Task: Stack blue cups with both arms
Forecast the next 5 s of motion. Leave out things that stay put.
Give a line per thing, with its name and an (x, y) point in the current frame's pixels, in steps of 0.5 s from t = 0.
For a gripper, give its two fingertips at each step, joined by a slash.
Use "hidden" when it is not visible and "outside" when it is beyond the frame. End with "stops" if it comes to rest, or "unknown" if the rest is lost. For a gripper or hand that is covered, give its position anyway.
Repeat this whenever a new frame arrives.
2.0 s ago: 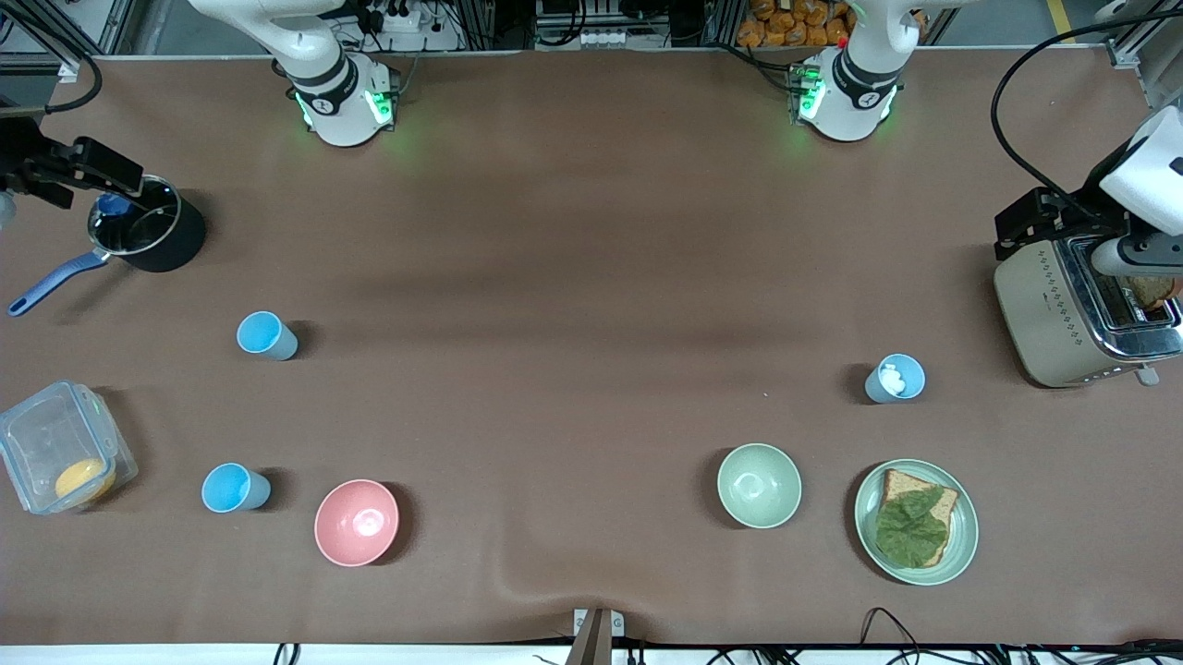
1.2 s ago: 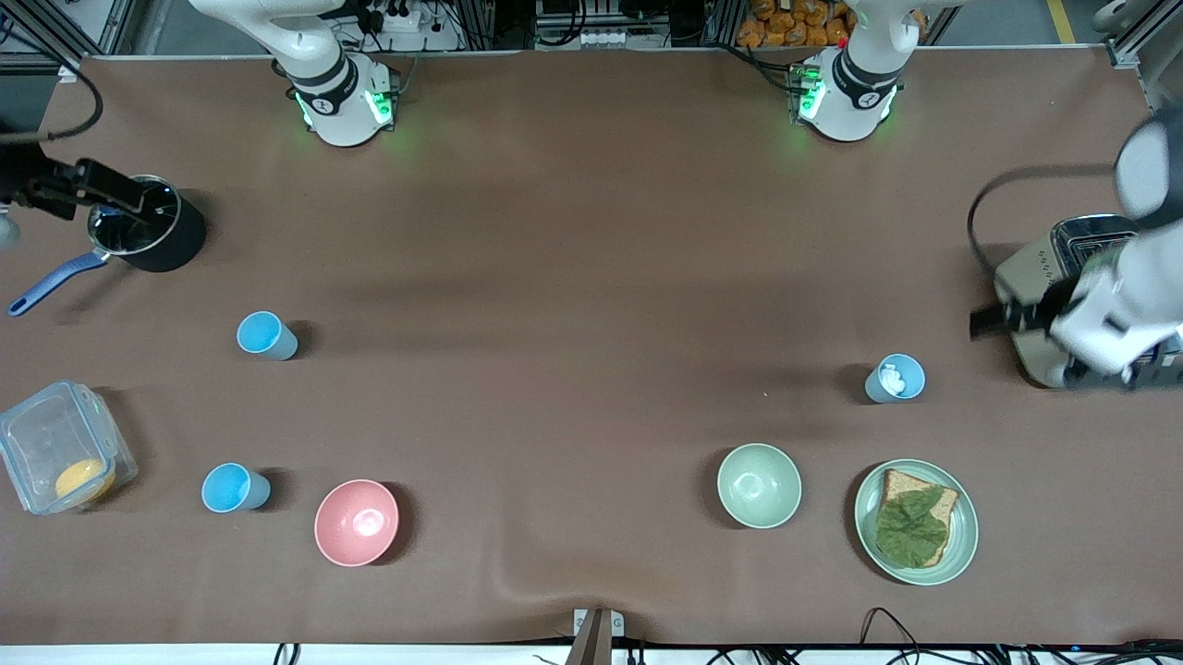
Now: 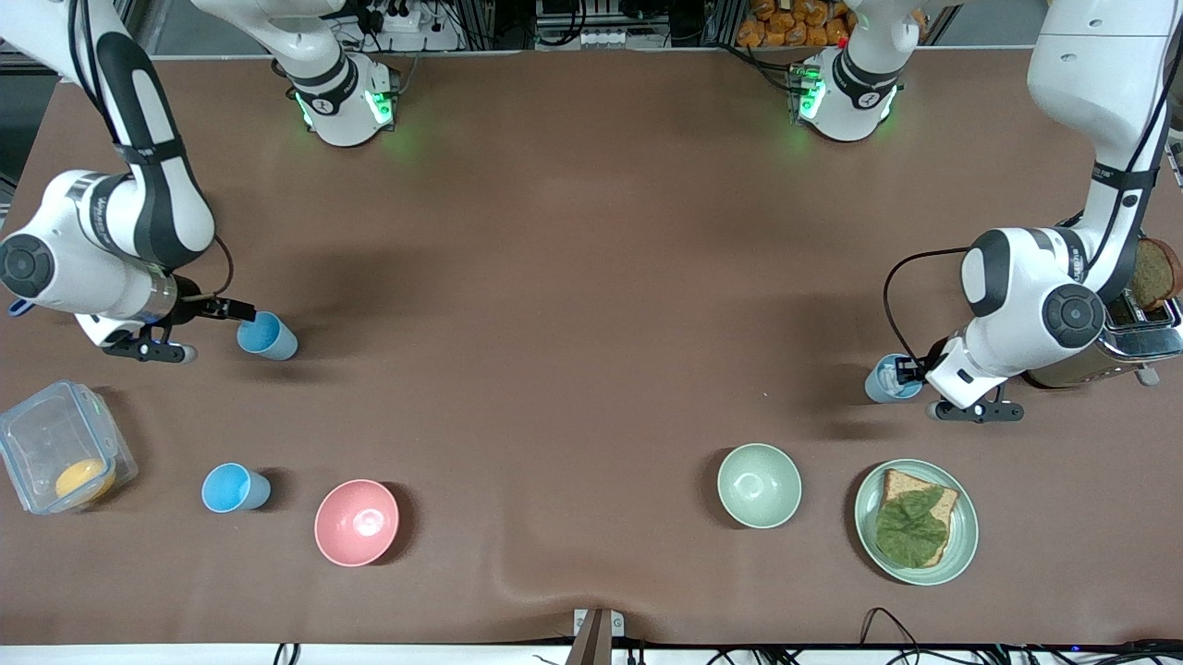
empty blue cup: (266, 336) (266, 336) (264, 333) (259, 328) (262, 321) (293, 308) (370, 284) (470, 263) (537, 243) (555, 254) (565, 253)
blue cup with white contents: (895, 379) (878, 381) (800, 356) (677, 306) (595, 280) (569, 279) stops
robot's left gripper: (899, 381)/(920, 381) (905, 390)/(907, 390) (841, 368)/(843, 369) (692, 305)/(694, 305) (600, 262)/(602, 261) (582, 271)/(584, 271) (567, 294)/(597, 282) (646, 325)/(694, 296) (788, 354)/(846, 329) (912, 313)/(983, 302) (965, 285)/(1040, 281)
robot's right gripper: (202, 309)/(249, 315) (219, 319)/(265, 324) (244, 323)/(262, 326) (248, 329)/(251, 330) (227, 314)/(229, 314) (279, 312)/(281, 312) (349, 283)/(351, 283) (458, 259)/(460, 260) (521, 238)/(523, 239) (536, 248)/(538, 249) (546, 247)/(548, 248)

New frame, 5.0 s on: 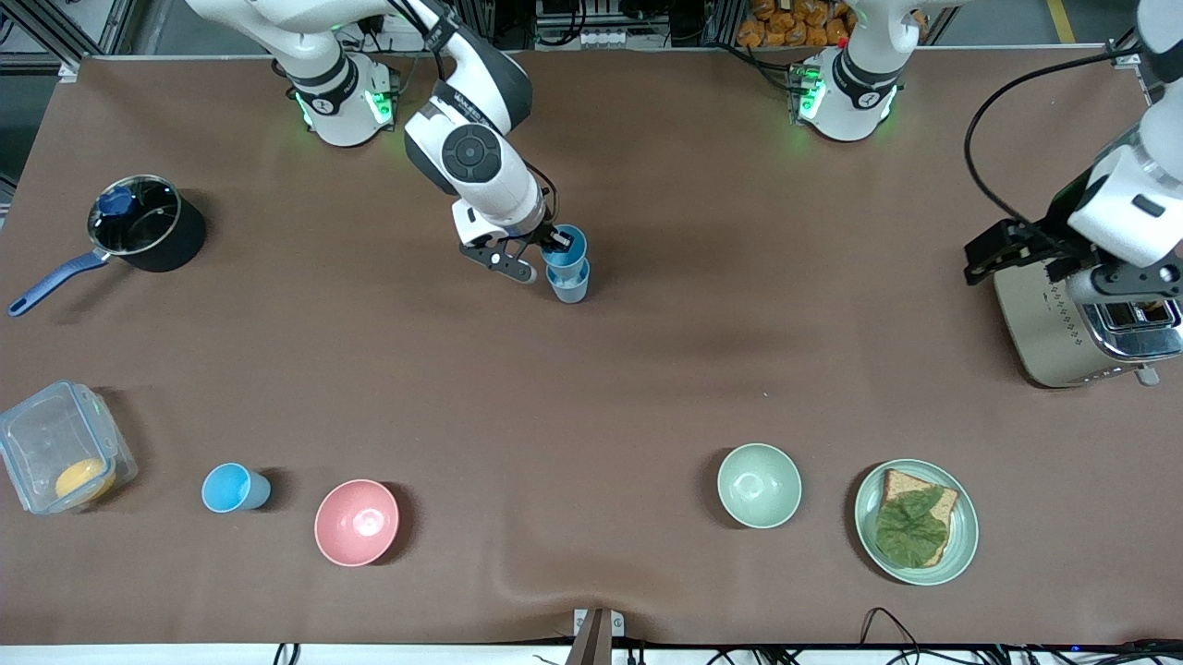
robot's left gripper: (970, 281)/(1045, 277) (983, 262)/(1059, 258) (980, 262)/(1056, 259) (974, 260)/(1048, 258) (995, 268)/(1076, 268) (996, 259)/(1077, 256) (999, 247)/(1079, 243) (990, 239)/(1068, 236) (993, 238)/(1071, 234) (1012, 232)/(1090, 223) (1013, 232)/(1092, 222)
robot's right gripper: (547, 247)/(549, 248) (550, 253)/(553, 254) (514, 258)/(549, 273) (382, 275)/(437, 285) (273, 279)/(333, 284) (149, 257)/(214, 262) (68, 221)/(139, 229) (76, 217)/(145, 222) stops

